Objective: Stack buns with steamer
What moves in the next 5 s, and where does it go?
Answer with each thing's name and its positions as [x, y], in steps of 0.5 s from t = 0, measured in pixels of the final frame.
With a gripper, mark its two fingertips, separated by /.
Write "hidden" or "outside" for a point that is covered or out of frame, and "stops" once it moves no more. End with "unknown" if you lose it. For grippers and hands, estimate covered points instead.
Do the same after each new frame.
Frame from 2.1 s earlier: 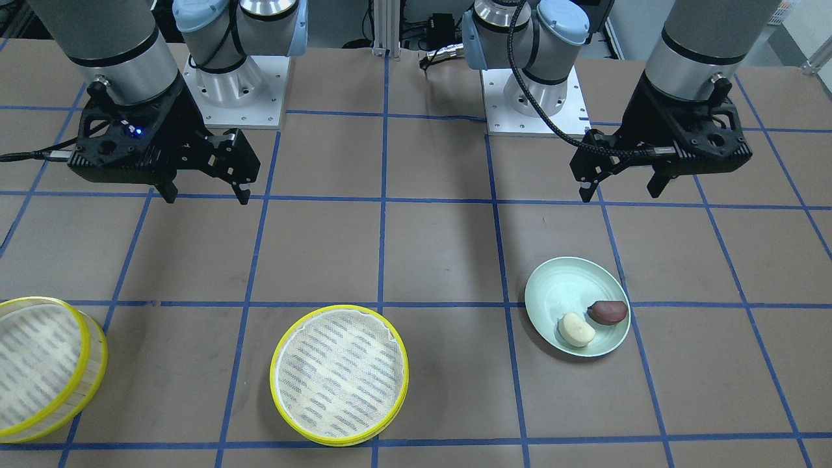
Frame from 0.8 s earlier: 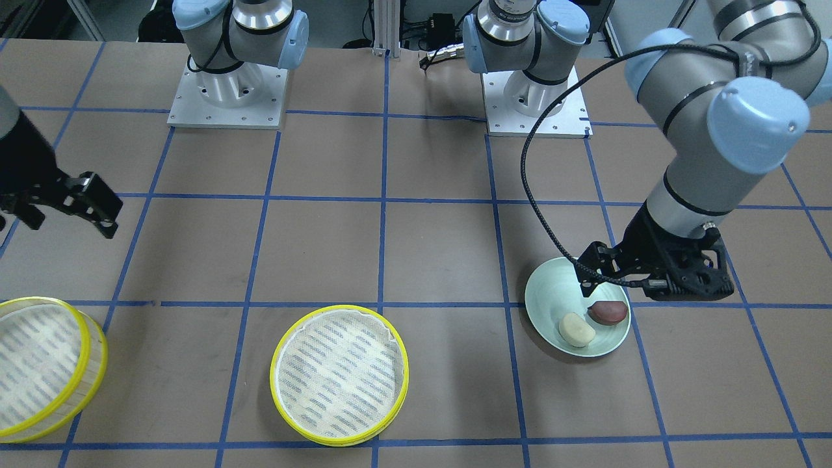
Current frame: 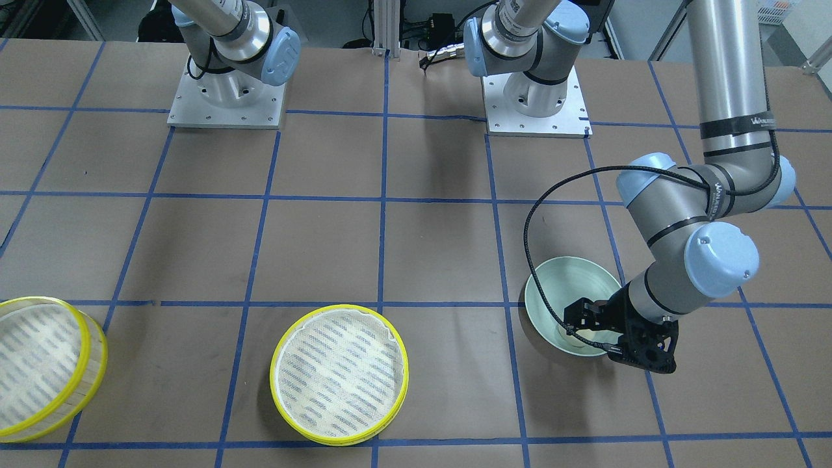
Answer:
yellow-rimmed steamer tray: [36, 368] [36, 368] [36, 368] [36, 367] [35, 362] [35, 353] [35, 338] [35, 324] [65, 290] [90, 265] [102, 261]
white bun: [576, 330] [570, 321] [571, 316] [573, 314] [577, 318] [580, 320] [584, 321] [588, 321] [508, 342] [440, 355] [403, 345]
brown bun: hidden [602, 304] hidden hidden [611, 320] stops
robot's left gripper: [618, 341]/[571, 329] [598, 348]/[558, 338] [580, 340]/[572, 339] [583, 340]/[583, 340] [593, 324]/[564, 324] [604, 312]/[562, 312] [588, 315]/[573, 315] [587, 316]/[581, 316] [530, 336]/[525, 337] [428, 349]/[423, 350] [381, 347]/[376, 347]
robot's right gripper: outside outside outside outside outside outside outside outside outside outside [13, 238]/[6, 237]

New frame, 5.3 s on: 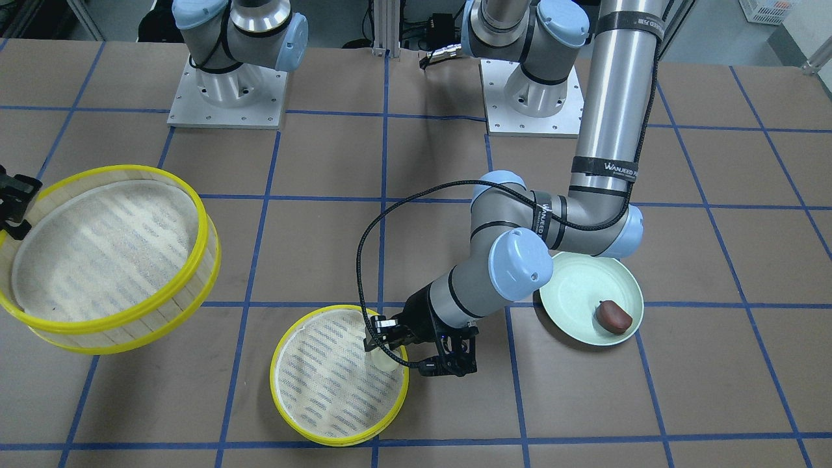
yellow-rimmed steamer tray: [110, 259] [153, 281] [195, 303] [237, 324] [292, 348] [322, 360] [327, 361] [332, 361] stops
white bun: [378, 338] [371, 341] [364, 344] [357, 347] hidden hidden hidden hidden hidden hidden hidden
brown bun: [614, 317] hidden hidden hidden [614, 317] [615, 319] [617, 324] [619, 328] [611, 333] [591, 339] [538, 331]
robot's left gripper: [383, 346]/[367, 347] [394, 341]/[352, 348] [426, 341]/[381, 350] [581, 340]/[534, 350] [635, 320]/[588, 322] [642, 315]/[596, 315] [626, 319]/[595, 320] [618, 326]/[609, 326] [612, 338]/[604, 340] [565, 339]/[559, 341] [539, 334]/[534, 337]
robot's right gripper: [22, 234]/[16, 233] [61, 222]/[55, 220] [118, 254]/[113, 252] [163, 290]/[157, 289] [228, 325]/[224, 324] [270, 341]/[266, 339] [274, 341]/[269, 339] stops

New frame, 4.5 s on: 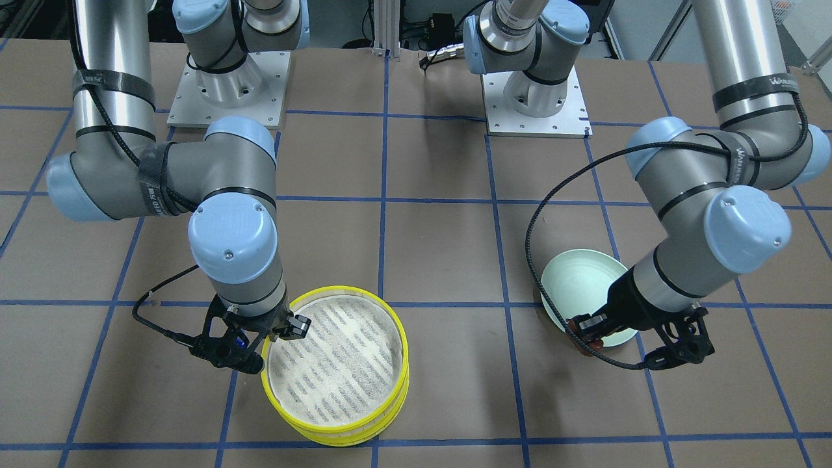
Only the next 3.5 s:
brown bun: [591, 339] [539, 331] [504, 329] [473, 331] [428, 337] [376, 347] [367, 357] [360, 367]
robot's left gripper: [565, 339]/[560, 341] [540, 335]/[534, 337] [504, 334]/[499, 336] [481, 336]/[476, 339] [404, 330]/[398, 332] [386, 330]/[369, 335] [406, 324]/[360, 337] [517, 324]/[464, 334]
robot's right gripper: [276, 335]/[269, 333] [275, 336]/[267, 334] [278, 342]/[257, 335] [271, 303]/[208, 289] [245, 209]/[175, 203] [247, 184]/[178, 184] [251, 198]/[181, 207] [251, 206]/[179, 215]

